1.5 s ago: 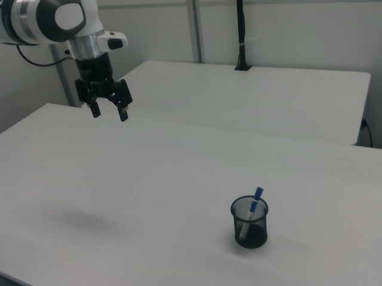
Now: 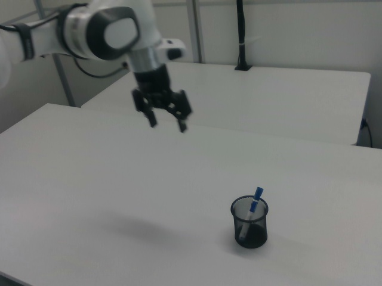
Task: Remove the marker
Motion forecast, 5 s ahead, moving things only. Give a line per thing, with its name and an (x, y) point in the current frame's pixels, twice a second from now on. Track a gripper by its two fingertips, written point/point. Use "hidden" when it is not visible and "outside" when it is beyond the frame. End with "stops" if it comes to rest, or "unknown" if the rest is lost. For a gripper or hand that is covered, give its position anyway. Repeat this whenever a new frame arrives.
blue and white marker: (251, 214) (251, 214) (251, 214) (250, 214) (248, 200) (245, 180) (238, 162) (185, 167) (172, 186) (158, 206) (143, 208)
gripper: (182, 130)/(154, 125) (244, 169)/(213, 163) (266, 192)/(240, 187) (265, 195)/(253, 192) (263, 196)/(256, 194) (263, 179)/(257, 177) (245, 138)/(239, 137) (191, 147)/(185, 146) (179, 180)/(174, 179) (184, 189)/(165, 183) (157, 147)/(132, 143)

